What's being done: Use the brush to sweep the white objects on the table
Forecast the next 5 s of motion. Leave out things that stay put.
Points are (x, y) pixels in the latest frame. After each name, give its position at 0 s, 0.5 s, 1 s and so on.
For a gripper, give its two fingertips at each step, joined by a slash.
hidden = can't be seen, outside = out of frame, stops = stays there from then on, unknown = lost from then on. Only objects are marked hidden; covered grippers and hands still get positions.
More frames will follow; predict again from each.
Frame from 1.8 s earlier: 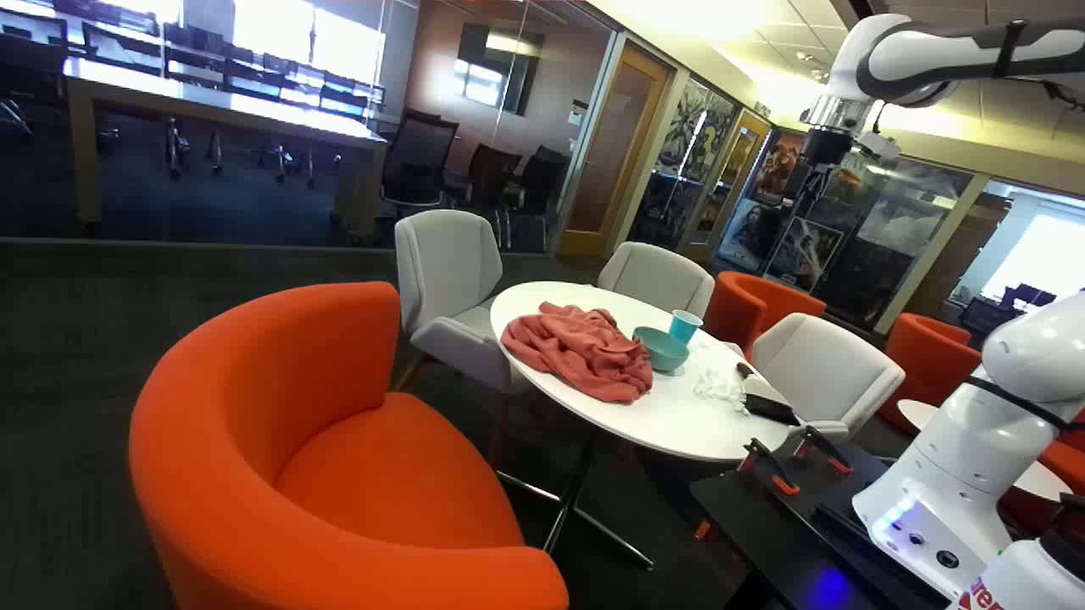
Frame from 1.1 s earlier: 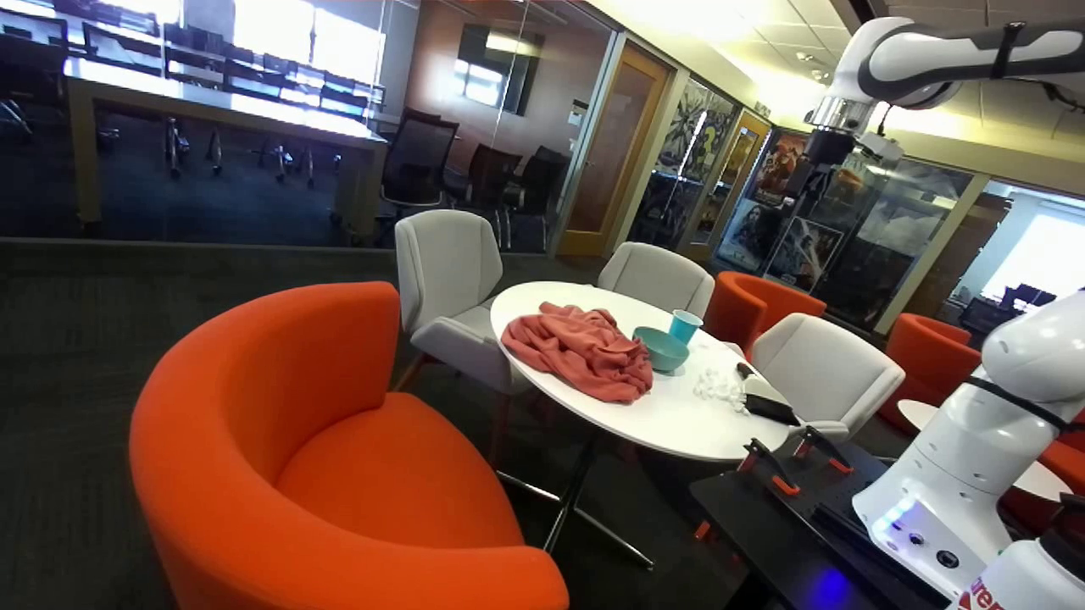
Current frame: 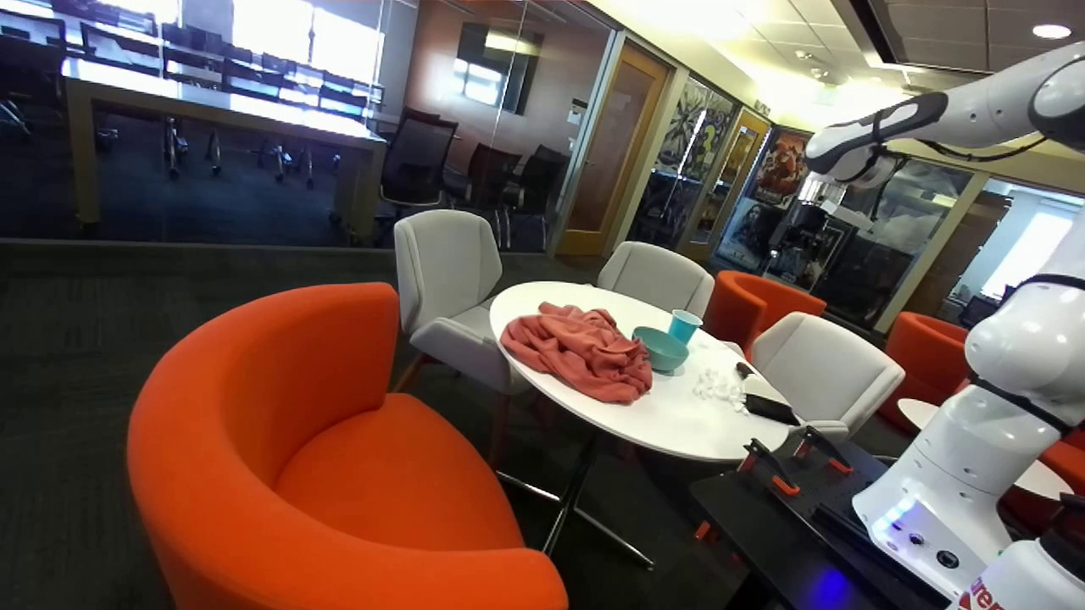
gripper: (795, 274)/(773, 266) (792, 292)/(768, 285) (792, 298)/(767, 290) (786, 325)/(761, 316) (767, 350)/(742, 343) (766, 357)/(740, 350) (770, 365)/(745, 358) (773, 375)/(748, 367) (764, 379)/(739, 370) (762, 383)/(739, 373) (758, 384)/(744, 378)

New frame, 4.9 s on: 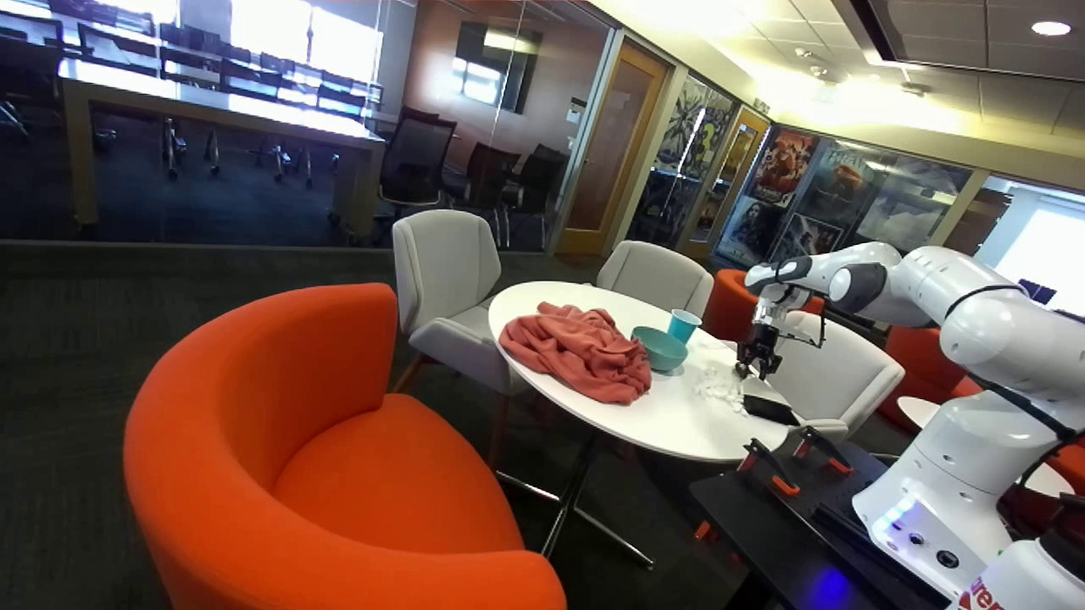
white hand brush with black bristles: (765, 396) (765, 396) (766, 397) (770, 394) (785, 378) (790, 368) (775, 368) (759, 368) (739, 365) (727, 365) (744, 356)
gripper: (759, 384)/(743, 378) (760, 385)/(740, 377) (758, 388)/(743, 383) (754, 386)/(743, 382) (757, 367)/(755, 366) (760, 359)/(760, 359) (750, 357)/(750, 357) (736, 355)/(736, 355) (720, 351)/(720, 351) (707, 353)/(707, 353) (725, 343)/(725, 343)

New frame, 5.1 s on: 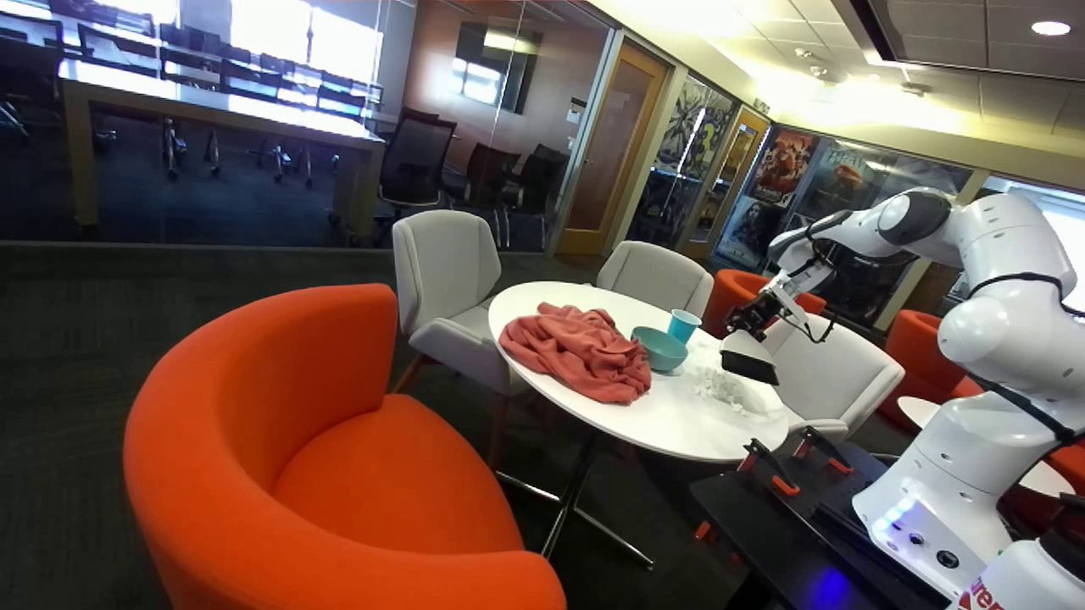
white hand brush with black bristles: (748, 356) (755, 356) (730, 362) (717, 370) (719, 379) (724, 383) (729, 383) (735, 380) (743, 376) (739, 372) (735, 367)
gripper: (728, 342)/(728, 342) (735, 342)/(735, 342) (720, 343)/(720, 343) (702, 348)/(702, 348) (712, 357)/(712, 357) (714, 361)/(714, 361) (724, 361)/(724, 361) (739, 355)/(739, 355) (750, 352)/(750, 352) (758, 351)/(758, 351) (744, 343)/(744, 343)

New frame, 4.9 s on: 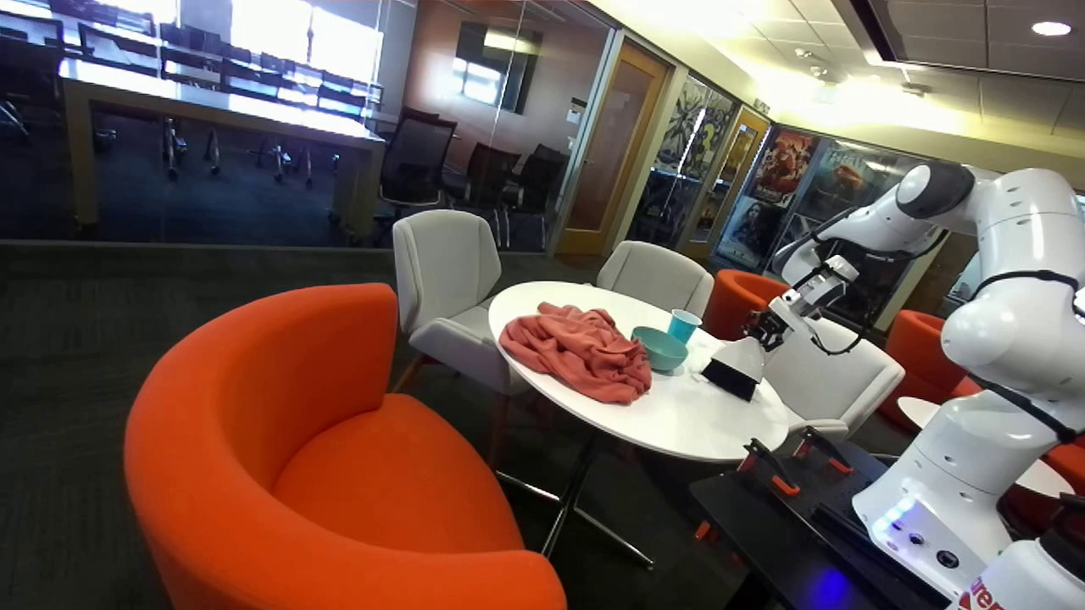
white hand brush with black bristles: (736, 368) (732, 361) (727, 354) (713, 368) (716, 371) (718, 372) (711, 365) (713, 364) (728, 367) (745, 370) (741, 362)
gripper: (746, 345)/(746, 345) (739, 335)/(739, 335) (726, 337)/(726, 337) (714, 351)/(714, 351) (722, 358)/(722, 358) (728, 356)/(728, 356) (725, 351)/(725, 351) (730, 355)/(730, 355) (755, 359)/(755, 359) (776, 360)/(776, 360) (775, 356)/(775, 356)

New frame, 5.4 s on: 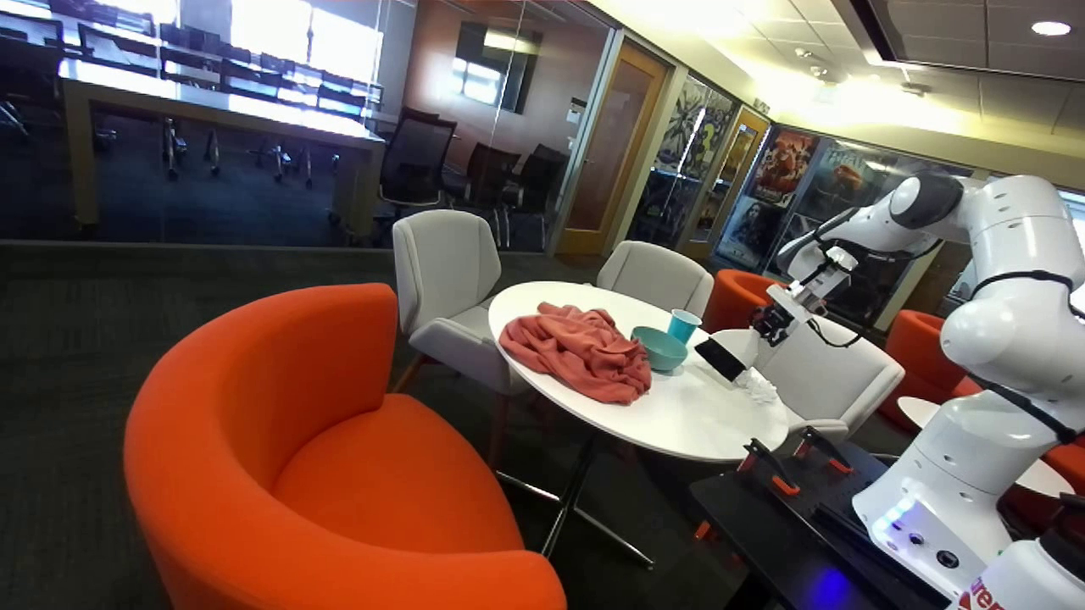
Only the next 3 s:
white hand brush with black bristles: (731, 351) (741, 346) (735, 359) (714, 391) (711, 414) stops
gripper: (752, 341)/(752, 341) (748, 338)/(748, 338) (732, 353)/(732, 353) (712, 384)/(712, 384) (722, 402)/(717, 399) (746, 395)/(723, 381) (765, 377)/(733, 360)

